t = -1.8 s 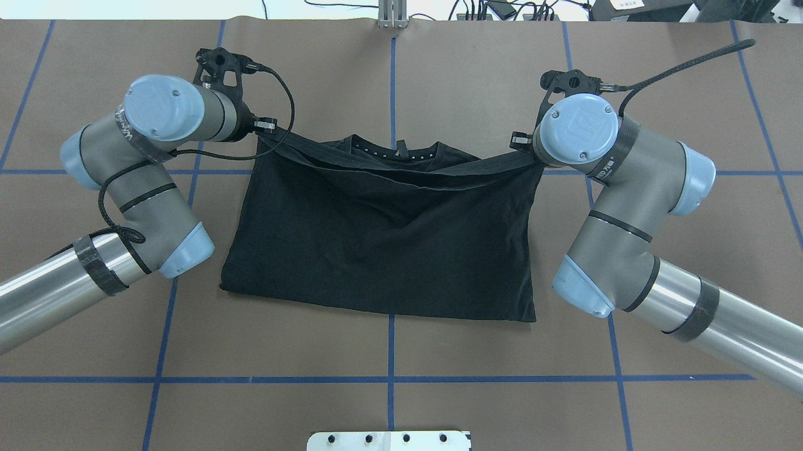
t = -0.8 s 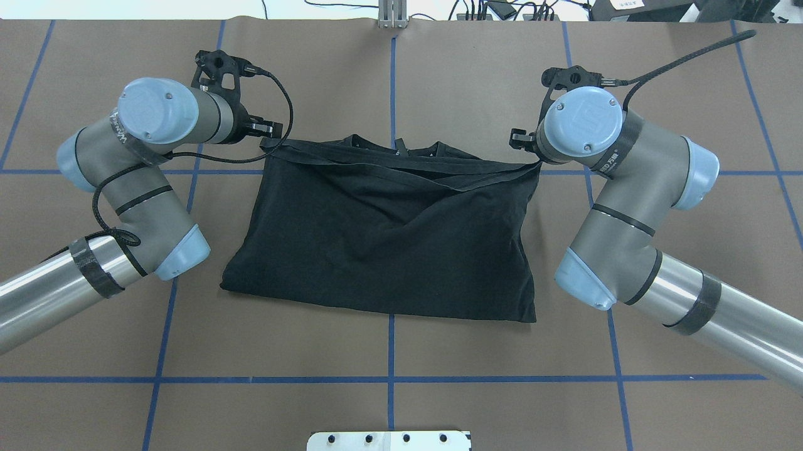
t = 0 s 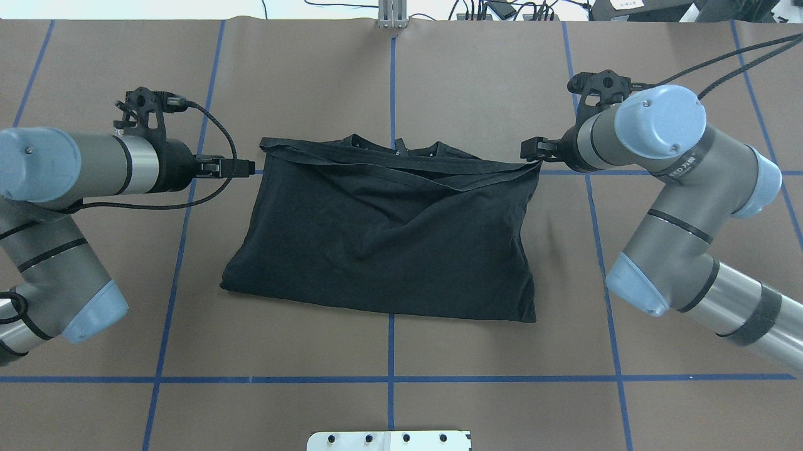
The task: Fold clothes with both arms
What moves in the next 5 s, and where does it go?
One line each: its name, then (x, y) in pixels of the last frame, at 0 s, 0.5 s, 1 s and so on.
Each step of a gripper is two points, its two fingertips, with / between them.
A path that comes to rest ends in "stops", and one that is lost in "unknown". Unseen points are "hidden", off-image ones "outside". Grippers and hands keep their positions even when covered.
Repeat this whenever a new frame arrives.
black T-shirt: (386, 232) (386, 232) (386, 232) (386, 232) (379, 232) (362, 232) (346, 232) (315, 206) (292, 178) (290, 168) (290, 168)
robot's left gripper: (212, 167)/(253, 171) (212, 238)/(248, 244) (222, 268)/(259, 275) (224, 273)/(260, 281) (241, 277)/(254, 280) (241, 279)/(242, 279) (199, 238)/(200, 238) (172, 151)/(173, 151) (199, 75)/(200, 75) (178, 40)/(198, 48) (124, 33)/(160, 53)
robot's right gripper: (529, 157)/(576, 162) (532, 162)/(578, 167) (531, 161)/(577, 166) (531, 161)/(577, 165) (532, 161)/(578, 166) (532, 161)/(577, 165) (531, 161)/(577, 166) (529, 162)/(575, 166) (527, 161)/(573, 165) (518, 158)/(564, 163) (454, 140)/(499, 150)

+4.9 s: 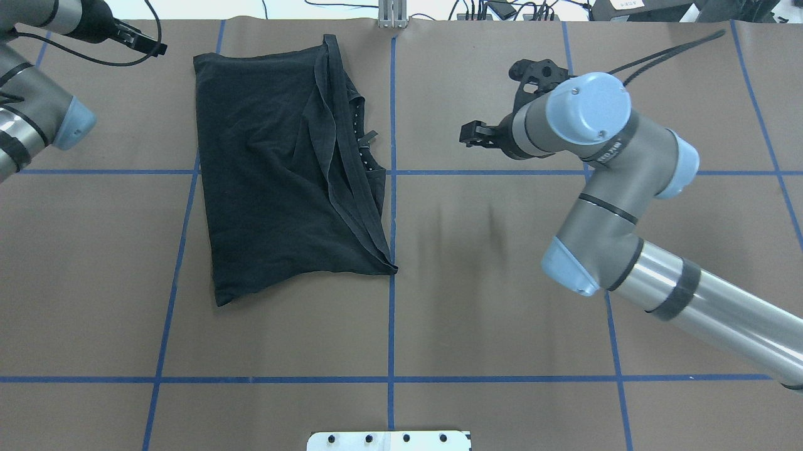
black T-shirt: (290, 168) (290, 168) (290, 168) (290, 168) (290, 168) (290, 168) (290, 168) (290, 168) (290, 168) (290, 168) (311, 182)
robot's left gripper: (129, 29)/(165, 50) (118, 40)/(155, 58) (117, 44)/(154, 60) (113, 53)/(150, 68) stops
robot's right gripper: (469, 143)/(514, 152) (398, 146)/(441, 162) (362, 162)/(400, 177) (371, 165)/(400, 176) (368, 162)/(395, 173) (362, 170)/(385, 179) (363, 173)/(383, 180) (365, 174)/(387, 180) (369, 173)/(387, 179) (375, 174)/(377, 175) (383, 181)/(385, 181)

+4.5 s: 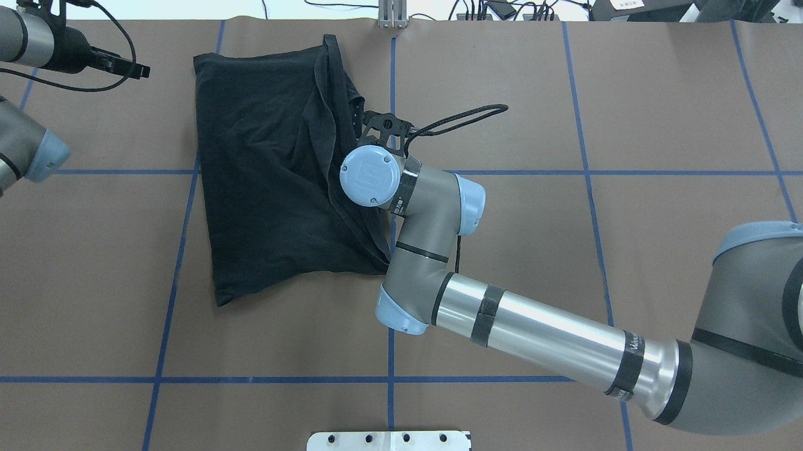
black T-shirt: (290, 168) (311, 182) (333, 195) (344, 202) stops
robot's right gripper: (375, 175)/(377, 175) (383, 181)/(385, 181) (425, 219)/(427, 220) (433, 217)/(437, 219) (395, 201)/(431, 209) (366, 217)/(411, 225) (380, 229)/(400, 232) (384, 230)/(396, 232) (388, 226)/(389, 227) (407, 219)/(407, 219) (455, 240)/(455, 240)

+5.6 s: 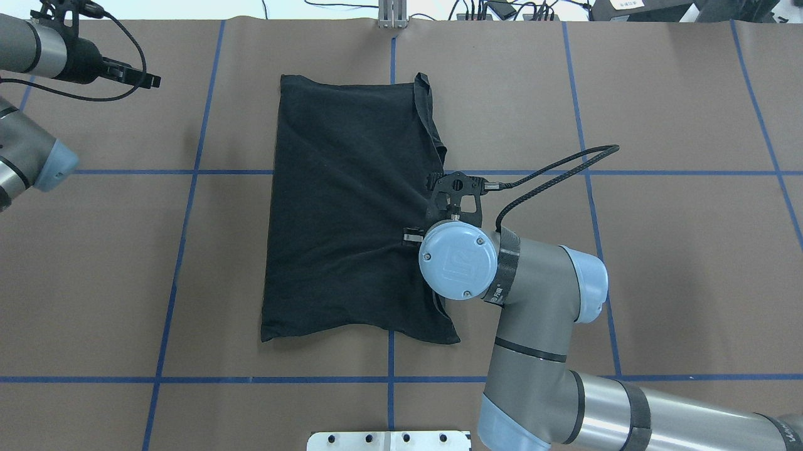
robot's left gripper: (123, 69)/(159, 82) (124, 70)/(160, 83) (124, 70)/(160, 83) (129, 71)/(164, 83) (130, 71)/(165, 84) (130, 71)/(165, 84) (130, 71)/(166, 84) (130, 71)/(166, 84) (131, 71)/(167, 83) (140, 71)/(176, 81) (188, 129)/(221, 134)
robot's right gripper: (430, 236)/(458, 239) (408, 264)/(457, 273) (421, 274)/(447, 278) (438, 263)/(439, 263) (425, 271)/(443, 273) (416, 282)/(449, 287) (429, 283)/(437, 284) (442, 277)/(442, 277) (464, 281)/(465, 281) (448, 276)/(476, 280) (444, 254)/(496, 260)

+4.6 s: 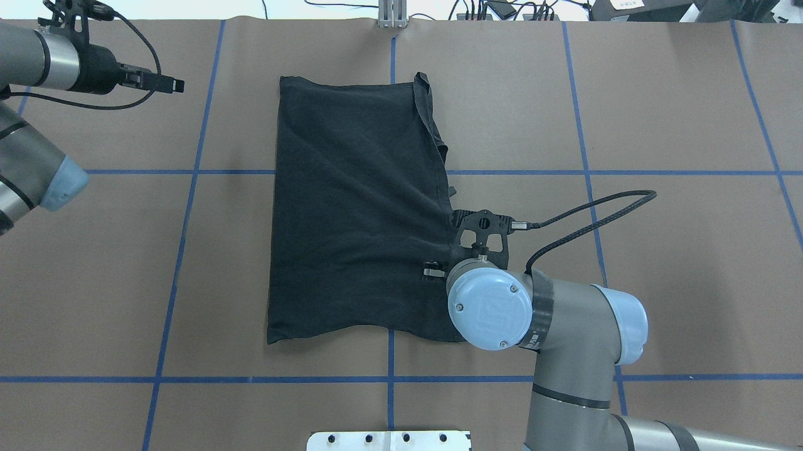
robot's left gripper: (148, 78)/(183, 88) (206, 158)/(240, 162) (238, 261)/(271, 252) (256, 307)/(289, 287) (269, 320)/(302, 300) (272, 320)/(302, 302) (278, 322)/(303, 308) (290, 326)/(300, 320) (296, 325)/(297, 324) stops
robot's right gripper: (444, 268)/(481, 273) (449, 253)/(501, 259) (477, 264)/(527, 269) (481, 262)/(531, 268) (481, 262)/(531, 267) (480, 262)/(530, 267) (479, 260)/(529, 266) (478, 259)/(527, 265) (451, 248)/(499, 260) (416, 246)/(453, 270) (412, 273)/(446, 297)

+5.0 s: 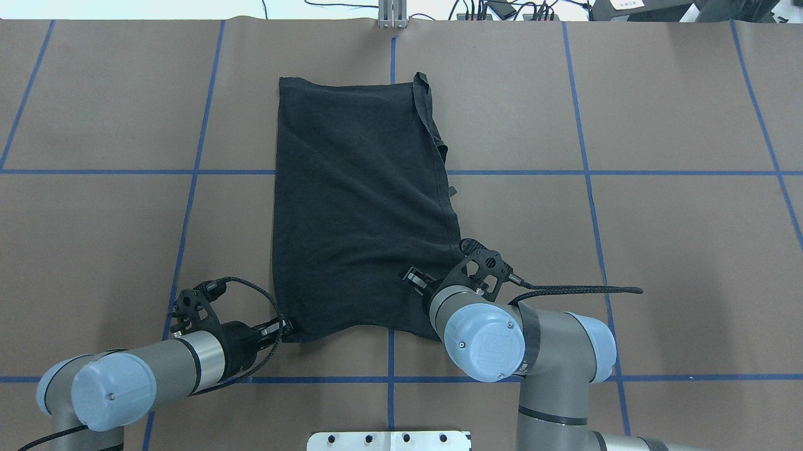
black T-shirt: (364, 209) (364, 209) (364, 209) (364, 209) (364, 210) (369, 223) (379, 240) (389, 257) (395, 263) (395, 251) (395, 241)
robot's left gripper: (297, 324)/(298, 323) (296, 324)/(297, 323) (297, 324)/(297, 323) (297, 324)/(298, 323) (299, 324)/(300, 323) (299, 330)/(300, 329) (288, 363)/(289, 362) (291, 353)/(293, 353) (321, 294)/(322, 293) (327, 236)/(328, 236) (335, 193)/(336, 192)
robot's right gripper: (413, 275)/(446, 299) (411, 281)/(448, 305) (401, 278)/(438, 303) (411, 282)/(421, 289) (415, 278)/(417, 280) (431, 308)/(433, 309) (451, 386)/(455, 388) (466, 333)/(470, 335) (449, 281)/(452, 283) (445, 239)/(448, 240) (429, 206)/(432, 207)

